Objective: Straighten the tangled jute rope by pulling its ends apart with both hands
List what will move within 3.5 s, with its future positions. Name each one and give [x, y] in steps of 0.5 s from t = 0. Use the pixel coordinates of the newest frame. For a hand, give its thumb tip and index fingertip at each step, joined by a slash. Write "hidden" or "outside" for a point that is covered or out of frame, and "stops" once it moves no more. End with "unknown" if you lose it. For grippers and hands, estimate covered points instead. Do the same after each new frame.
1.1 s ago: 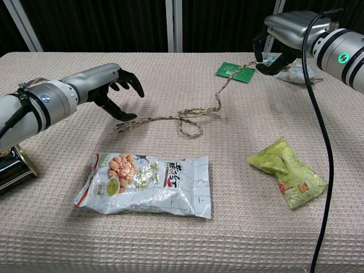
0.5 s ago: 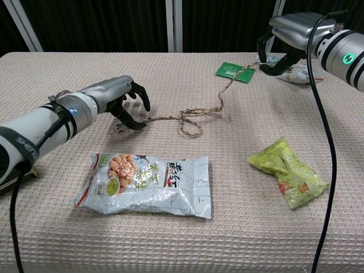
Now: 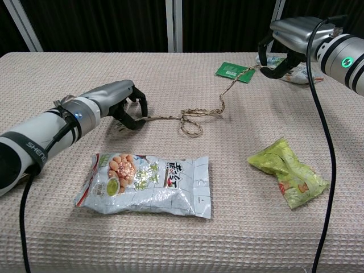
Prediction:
jute rope: [194, 111] [194, 110] [189, 102] [185, 93] [185, 96] [182, 103] [179, 110] [179, 110]
left robot hand: [144, 121]/[145, 116] [131, 110]/[132, 105] [60, 88]/[60, 83] [29, 98]/[28, 93] [24, 102]/[23, 98] [19, 103]/[21, 98] [16, 102]/[24, 95] outside
right robot hand: [261, 69]/[264, 64] [270, 67]/[272, 61] [322, 57]/[325, 52] [345, 74]/[348, 69] [349, 90]/[353, 85] [347, 99]/[346, 86] [348, 104]/[338, 77] outside

